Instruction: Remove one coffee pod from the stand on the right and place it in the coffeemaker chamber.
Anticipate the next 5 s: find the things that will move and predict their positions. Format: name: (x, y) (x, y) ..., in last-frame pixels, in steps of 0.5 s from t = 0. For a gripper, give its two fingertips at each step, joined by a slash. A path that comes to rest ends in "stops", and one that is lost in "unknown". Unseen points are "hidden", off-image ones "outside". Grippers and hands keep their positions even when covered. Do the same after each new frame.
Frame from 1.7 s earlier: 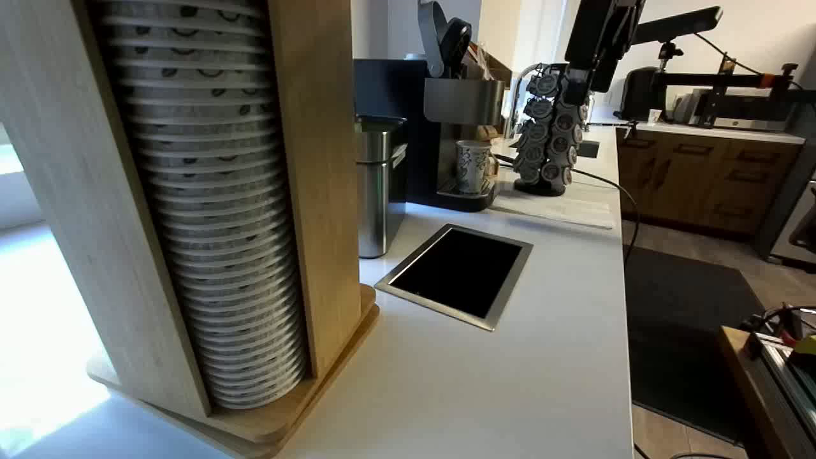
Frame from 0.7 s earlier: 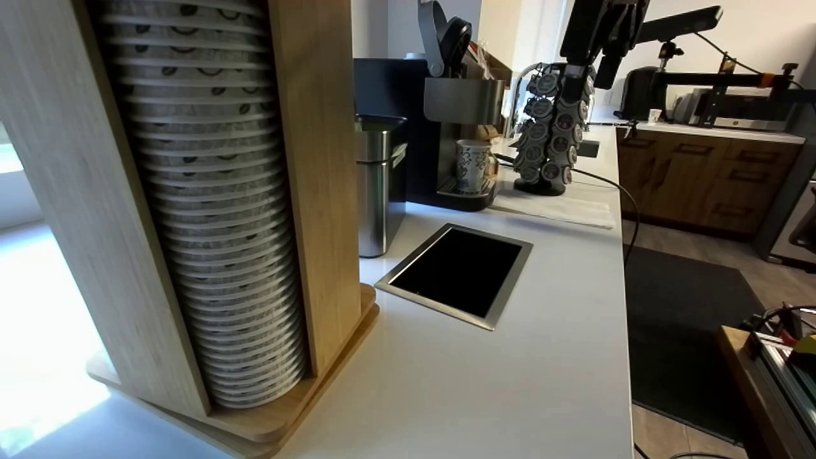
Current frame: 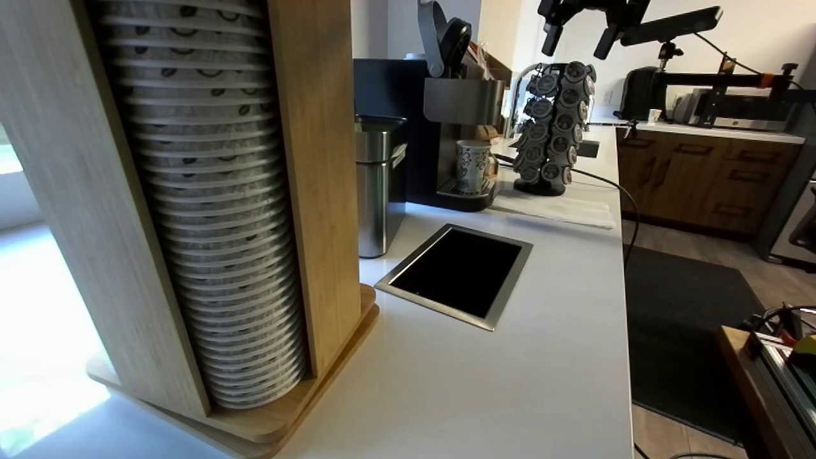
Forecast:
gripper: (597, 57)/(549, 55) (582, 40)/(533, 37) (586, 35)/(537, 31) (612, 35)/(563, 32) (607, 59)/(563, 54) (591, 59)/(552, 54) (586, 63)/(549, 59) (598, 63)/(560, 60) (602, 65)/(565, 62) (595, 69)/(559, 66) (591, 71)/(560, 68)

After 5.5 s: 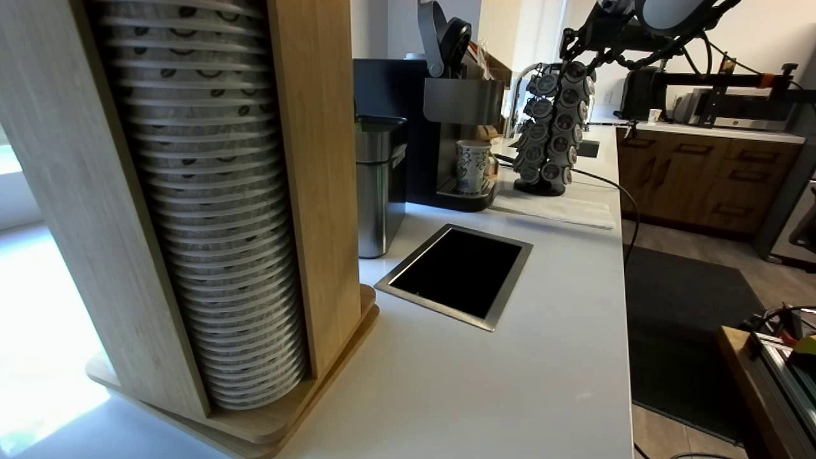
white coffee pod: (574, 73) (574, 72) (576, 69) (581, 61) (590, 50) (584, 46) (566, 37) (542, 34) (517, 39) (494, 47) (488, 58)
gripper: (586, 72)/(563, 70) (585, 72)/(565, 71) (585, 69)/(565, 68) (594, 57)/(573, 57) (609, 44)/(588, 45) (593, 30)/(576, 31) (585, 30)/(570, 30) (554, 24)/(544, 22) (525, 31)/(518, 30) (504, 41)/(496, 40) (498, 51)/(490, 52)

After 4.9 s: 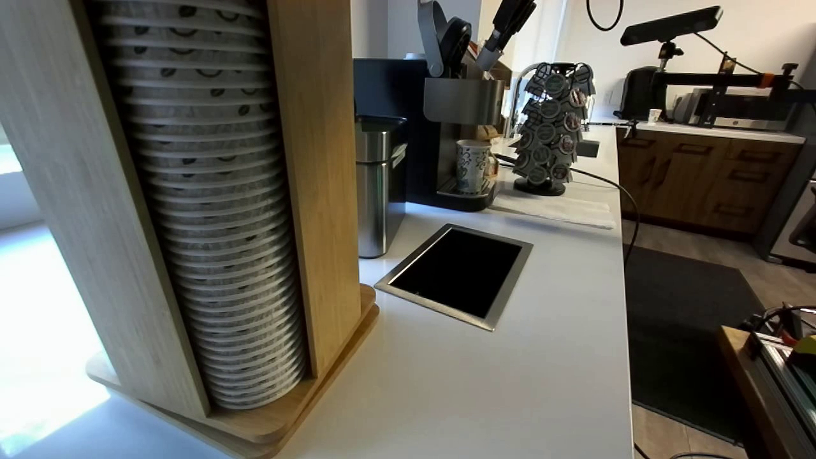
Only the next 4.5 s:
white coffee pod: (488, 57) (488, 62) (485, 64) (483, 68) (481, 72) (478, 76) (476, 78) hidden hidden hidden
gripper: (497, 50)/(490, 50) (498, 56)/(491, 56) (495, 57)/(488, 57) (492, 60)/(485, 60) (491, 65)/(485, 65) (491, 66)/(484, 66) (497, 61)/(485, 61) (544, 25)/(529, 27) outside unknown

